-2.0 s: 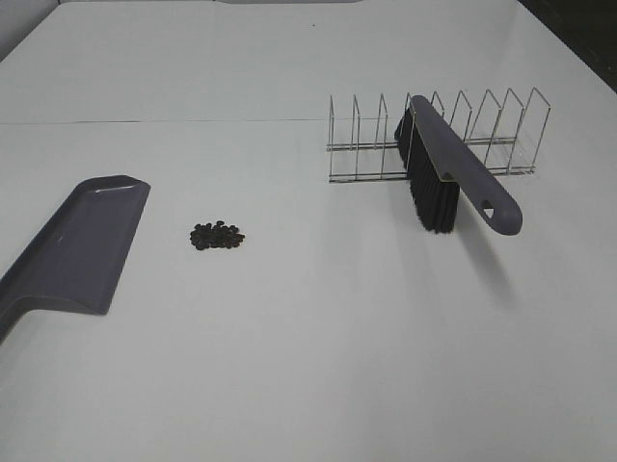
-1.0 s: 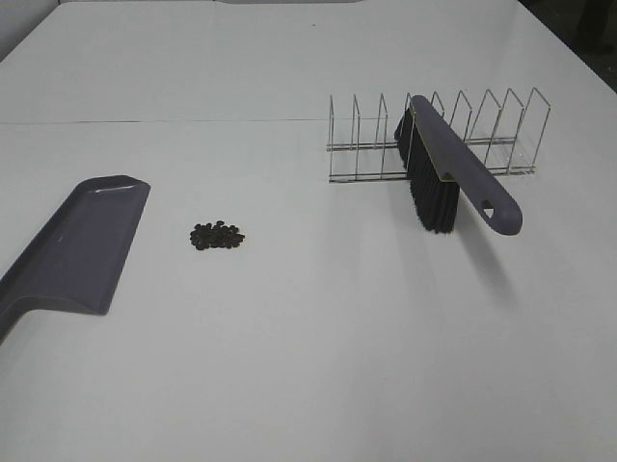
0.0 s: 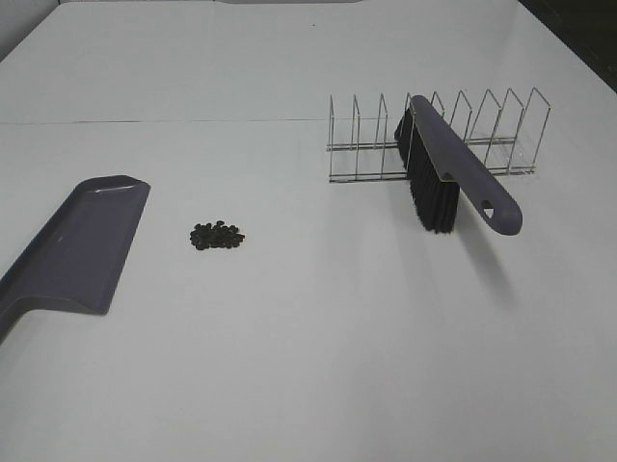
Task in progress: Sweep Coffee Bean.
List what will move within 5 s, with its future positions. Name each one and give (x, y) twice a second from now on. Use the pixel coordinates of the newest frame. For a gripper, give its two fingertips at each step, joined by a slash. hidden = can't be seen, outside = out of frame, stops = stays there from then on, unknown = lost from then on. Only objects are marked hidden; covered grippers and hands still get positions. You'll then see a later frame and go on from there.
left gripper: outside outside outside outside outside outside outside outside outside (0, 330)/(17, 341) (0, 345)/(23, 355)

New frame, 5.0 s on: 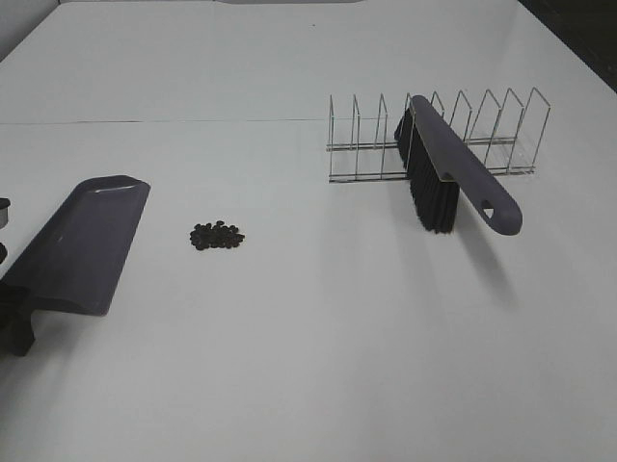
gray-purple dustpan: (66, 262) (66, 262) (66, 258) (59, 237) (67, 233) (75, 228) (79, 224) stops
left gripper: (0, 345)/(23, 355) (0, 340)/(6, 346) (0, 335)/(5, 342) (0, 316)/(0, 324) (0, 304)/(2, 312) (0, 292)/(4, 300) (0, 286)/(7, 295) stops
right gripper: outside outside outside outside outside outside outside outside (491, 19)/(567, 12) (473, 56)/(538, 49) (448, 106)/(500, 100)

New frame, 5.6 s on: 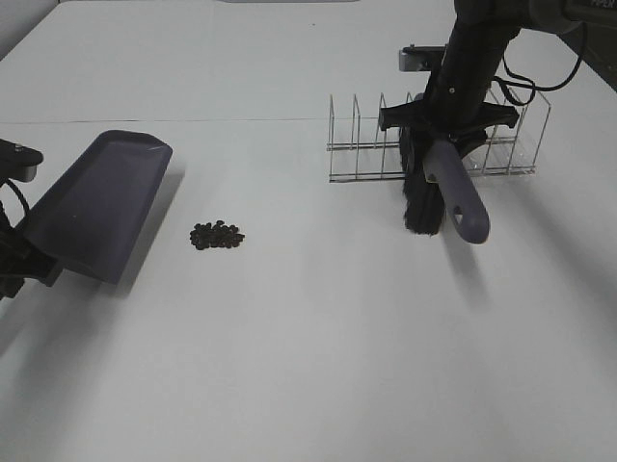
gray-purple dustpan: (80, 223) (79, 226) (76, 235) (76, 236) (76, 243) (92, 244) (110, 244) (131, 249) (131, 252) stops
gray-purple brush with black bristles: (438, 172) (460, 141) (495, 71) (555, 90) (496, 195) (427, 209) (359, 208) (366, 196) (340, 233) (277, 262) (210, 264)
left gripper: (0, 289)/(11, 297) (0, 291)/(9, 300) (0, 298)/(3, 306) (0, 299)/(3, 307) (0, 303)/(2, 310) (7, 300)/(20, 308) (15, 296)/(41, 305) (37, 301)/(64, 310) (35, 304)/(61, 314) (35, 306)/(61, 316) (33, 309)/(60, 320)
right gripper: (418, 166)/(453, 162) (432, 140)/(470, 134) (460, 73)/(501, 65) (514, 98)/(566, 90) (451, 196)/(497, 187) (385, 209)/(422, 198) (320, 209)/(348, 195) (323, 200)/(353, 186) (294, 235)/(322, 222) (238, 268)/(270, 254) (173, 258)/(207, 246)

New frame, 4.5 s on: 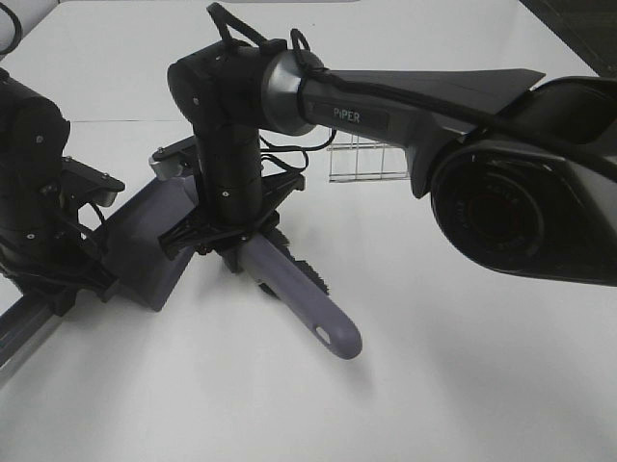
gray-purple brush with black bristles: (273, 264) (206, 264) (184, 249) (175, 213) (179, 171) (215, 160) (225, 191) (199, 194) (228, 170) (258, 146) (307, 143)
left gripper: (35, 306)/(61, 316) (33, 310)/(60, 320) (33, 310)/(60, 320) (35, 311)/(62, 321) (37, 312)/(64, 321) (37, 312)/(64, 321) (37, 313)/(64, 322) (40, 314)/(67, 324) (44, 317)/(72, 326) (47, 319)/(76, 327) (62, 319)/(92, 325)
right gripper: (234, 270)/(266, 256) (168, 257)/(203, 245) (150, 241)/(185, 229) (141, 208)/(176, 196) (145, 172)/(180, 160) (184, 165)/(218, 153) (193, 193)/(226, 180) (167, 192)/(201, 180) (196, 170)/(229, 159) (225, 149)/(258, 137) (265, 146)/(303, 134)

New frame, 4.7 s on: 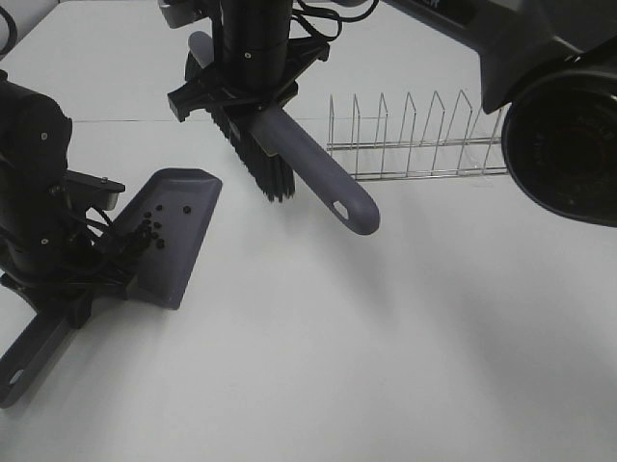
gray-purple dustpan: (137, 258) (145, 253) (155, 245) (160, 242) (151, 230) (149, 217) (148, 217) (147, 218) stops
gray-purple brush with black bristles: (272, 135) (338, 151) (426, 189) (498, 241) (468, 235) (450, 196) (433, 187) (421, 172) (413, 138) (411, 161) (409, 160)
dark coffee beans: (136, 238) (144, 229) (152, 220) (156, 218) (153, 207) (154, 193) (154, 193) (153, 195) stops
left gripper: (49, 320)/(78, 328) (74, 318)/(105, 323) (95, 313)/(127, 316) (101, 310)/(134, 314) (89, 296)/(122, 300) (83, 282)/(118, 287) stops
right gripper: (238, 139)/(272, 127) (288, 152)/(330, 140) (372, 188)/(419, 177) (453, 239)/(499, 229) (428, 235)/(470, 227) (419, 198)/(458, 192) (404, 184)/(441, 180) (395, 168)/(432, 165) (389, 135)/(425, 131) (389, 157)/(424, 153) (386, 154)/(423, 150)

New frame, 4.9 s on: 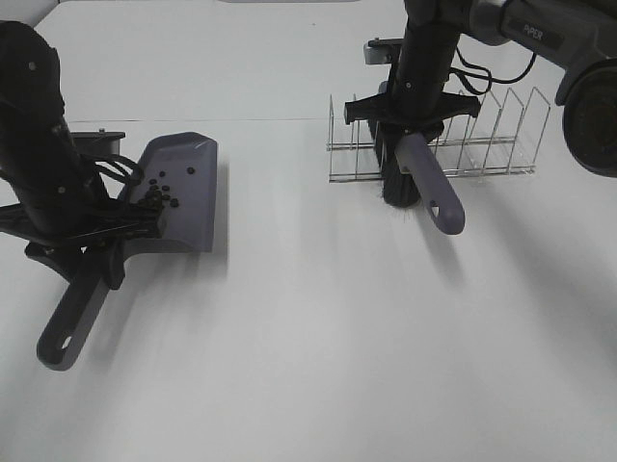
gray-purple dustpan: (147, 221) (146, 222) (145, 223) (164, 216) (179, 218) (185, 231) stops
gray-purple brush with black bristles: (410, 161) (407, 152) (405, 142) stops
dark coffee beans: (152, 198) (152, 200) (151, 201) (167, 195) (179, 200) (184, 218) stops
left gripper: (81, 284)/(116, 289) (79, 284)/(114, 289) (77, 285)/(113, 290) (104, 276)/(137, 281) (122, 276)/(156, 280) (124, 288)/(169, 289) (75, 228)/(151, 225) outside outside outside outside
right gripper: (388, 158)/(422, 154) (377, 126)/(429, 122) (367, 93)/(436, 90) outside outside outside outside (435, 23)/(527, 15) (508, 82)/(615, 75) (606, 233)/(615, 230) outside

